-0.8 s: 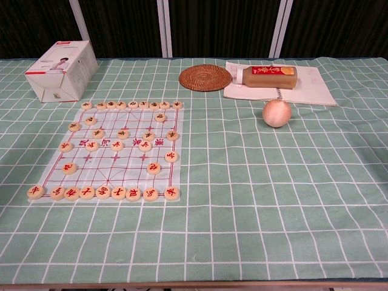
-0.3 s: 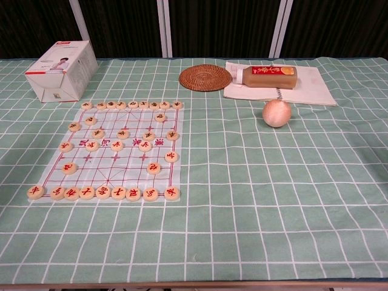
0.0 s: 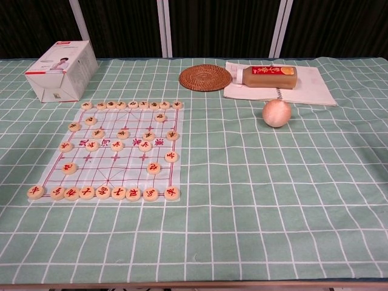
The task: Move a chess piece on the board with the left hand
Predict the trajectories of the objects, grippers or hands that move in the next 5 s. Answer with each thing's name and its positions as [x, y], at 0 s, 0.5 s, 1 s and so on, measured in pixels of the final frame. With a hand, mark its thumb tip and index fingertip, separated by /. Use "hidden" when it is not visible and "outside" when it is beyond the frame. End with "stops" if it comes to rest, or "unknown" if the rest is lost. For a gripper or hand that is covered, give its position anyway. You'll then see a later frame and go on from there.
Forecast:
round wooden chess piece with red character: [172, 157] [172, 157] [172, 157] [172, 157] [172, 157] [172, 157] [172, 157] [172, 157] [171, 157] [171, 140] [172, 139]
left robot hand: outside outside [30, 109]/[45, 57] [99, 127]/[112, 101] [145, 146]/[152, 129] [156, 156]/[165, 138] [166, 162]/[174, 145] [169, 164]/[175, 150] [169, 164]/[174, 152] [170, 147]/[174, 134] [170, 146]/[175, 134]

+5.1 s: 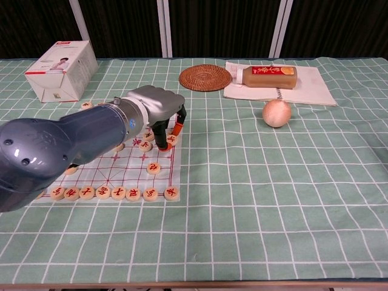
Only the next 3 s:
left robot hand: [170, 147]/[175, 135] [171, 150]/[176, 138] [172, 150]/[178, 138] [175, 148]/[182, 133] [176, 132]/[188, 110] [90, 111]/[114, 38] outside

